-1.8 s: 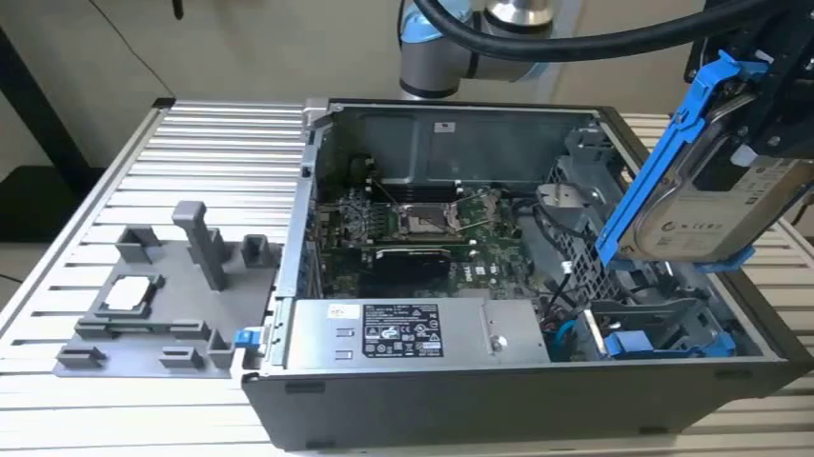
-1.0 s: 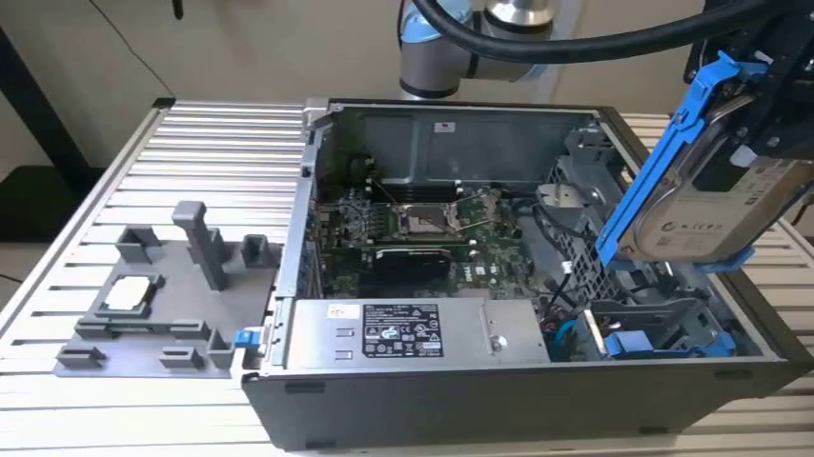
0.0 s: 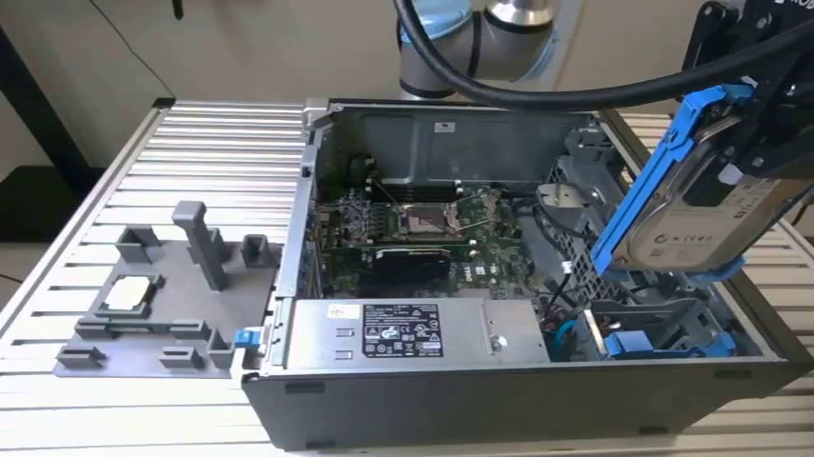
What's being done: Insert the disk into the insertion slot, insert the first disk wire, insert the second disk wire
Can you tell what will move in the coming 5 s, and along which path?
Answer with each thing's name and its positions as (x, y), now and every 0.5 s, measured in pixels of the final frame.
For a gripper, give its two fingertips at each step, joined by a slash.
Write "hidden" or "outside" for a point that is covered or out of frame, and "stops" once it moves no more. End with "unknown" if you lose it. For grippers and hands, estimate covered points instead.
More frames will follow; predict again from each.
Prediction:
hard disk in blue caddy: (715, 190) (713, 199) (711, 208) (707, 217) (703, 227) (700, 236) (696, 246) (692, 254) (690, 260) (688, 264) (685, 271)
gripper: (681, 177)/(699, 199) (687, 187)/(706, 208) (685, 196)/(702, 217) (679, 204)/(696, 226) (677, 213)/(695, 234) (678, 221)/(695, 243) (675, 232)/(692, 253) (670, 240)/(687, 261) (669, 244)/(685, 265) (668, 247)/(684, 269) (664, 254)/(679, 276)

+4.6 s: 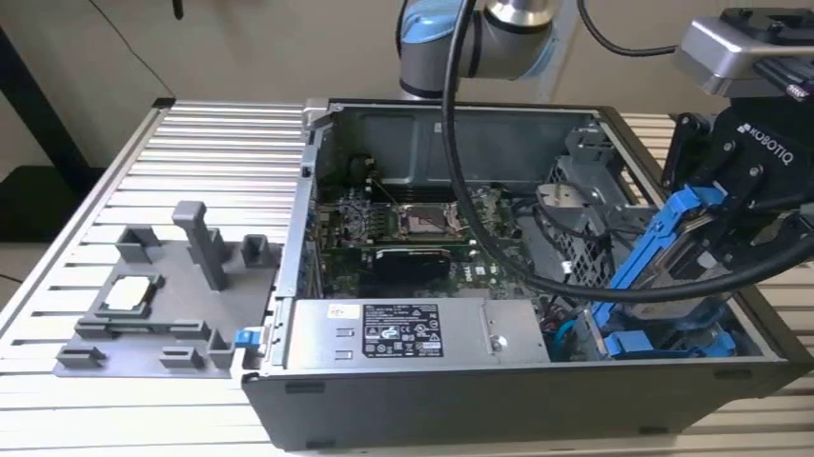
hard disk in blue caddy: (688, 265) (684, 273) (680, 280) (675, 287) (674, 294) (673, 297) (661, 310) (654, 318) (656, 315) (646, 331) (635, 347)
gripper: (668, 249)/(683, 270) (663, 255)/(678, 277) (658, 262)/(672, 284) (653, 269)/(667, 291) (651, 272)/(665, 293) (649, 267)/(669, 296) (649, 263)/(668, 293) (650, 266)/(663, 288) (654, 261)/(668, 282) (652, 256)/(671, 286) (659, 248)/(678, 277)

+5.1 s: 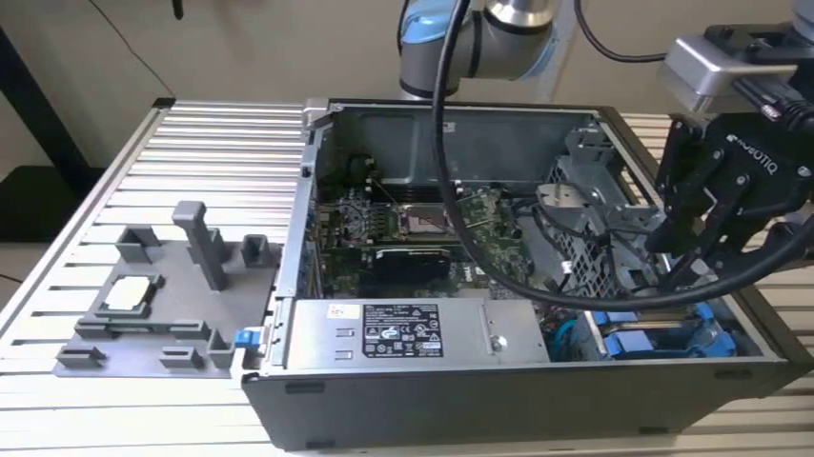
gripper: (660, 247)/(680, 277) (669, 242)/(689, 271) (674, 235)/(693, 264) (678, 234)/(698, 263) (677, 234)/(696, 263) (675, 234)/(695, 261) (672, 231)/(694, 258) (673, 230)/(695, 257) (673, 232)/(696, 259) (675, 236)/(698, 263) (679, 243)/(694, 260)

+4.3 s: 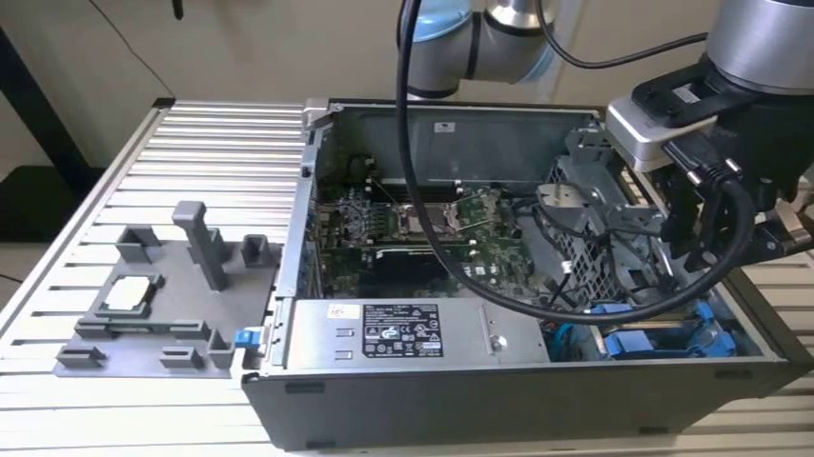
gripper: (674, 235)/(697, 262) (676, 239)/(698, 263) (683, 247)/(690, 255) (683, 249)/(691, 257) (682, 255)/(690, 263) (682, 260)/(690, 269) (685, 262)/(692, 270) stops

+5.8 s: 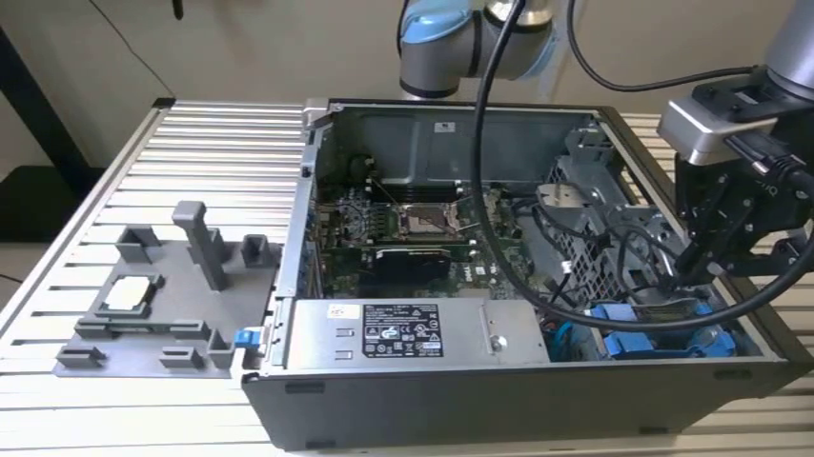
gripper: (690, 268)/(697, 276) (688, 271)/(695, 279) (686, 273)/(693, 282) (684, 275)/(691, 283) (680, 278)/(687, 286) (677, 282)/(683, 290) (675, 283)/(680, 292) (676, 285)/(681, 293) stops

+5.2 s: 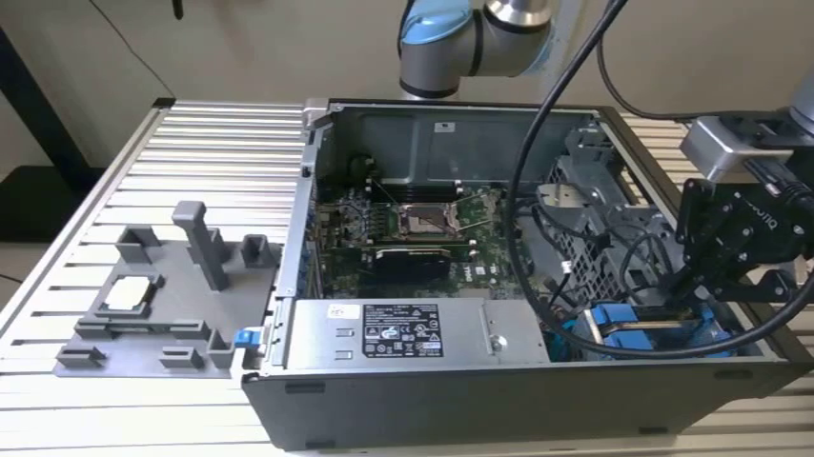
gripper: (678, 290)/(684, 298) (678, 291)/(684, 299) (678, 292)/(683, 300) (677, 293)/(682, 301) (675, 295)/(680, 303) (672, 297)/(677, 306) (673, 291)/(682, 306) (685, 277)/(695, 292) (697, 264)/(708, 279) stops

